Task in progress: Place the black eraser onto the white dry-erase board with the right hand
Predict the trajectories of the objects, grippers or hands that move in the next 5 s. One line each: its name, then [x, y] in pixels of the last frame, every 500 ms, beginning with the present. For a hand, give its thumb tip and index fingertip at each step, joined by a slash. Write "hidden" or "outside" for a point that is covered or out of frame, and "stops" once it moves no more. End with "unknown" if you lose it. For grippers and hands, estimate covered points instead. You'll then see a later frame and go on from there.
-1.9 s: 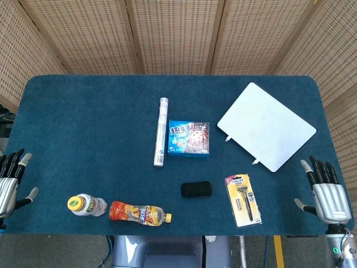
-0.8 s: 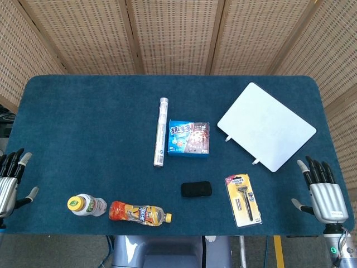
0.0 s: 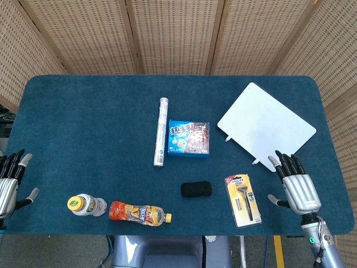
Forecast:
right robot hand: [269, 196]/[269, 157] [243, 198]/[239, 163] [221, 207]/[213, 174] [214, 206]/[205, 175] [207, 204]/[199, 176] [202, 202]/[195, 178] [201, 198]/[196, 174] [207, 196]/[204, 173] [205, 199]/[203, 176] [200, 201]/[197, 177] [196, 202]/[193, 179]

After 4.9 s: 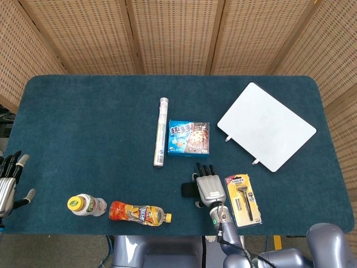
black eraser: [196, 189] [196, 189] [196, 189] [196, 190] [197, 189] [206, 180] [231, 158] [260, 140] [271, 132] [273, 127] [276, 126]
right robot hand: [196, 202]/[194, 179] [196, 201]/[192, 179] [194, 200]/[192, 180] [193, 199]/[191, 181] [194, 198]/[193, 181] [201, 188]/[201, 171] [224, 166]/[227, 149] [253, 148]/[260, 131] [263, 140]/[271, 124] [267, 135]/[274, 119] [269, 137]/[277, 117]

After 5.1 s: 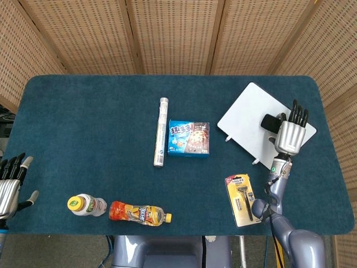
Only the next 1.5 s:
right robot hand: [270, 137]/[278, 117] [269, 138]/[282, 109] [272, 141]/[291, 106] [269, 143]/[296, 114]

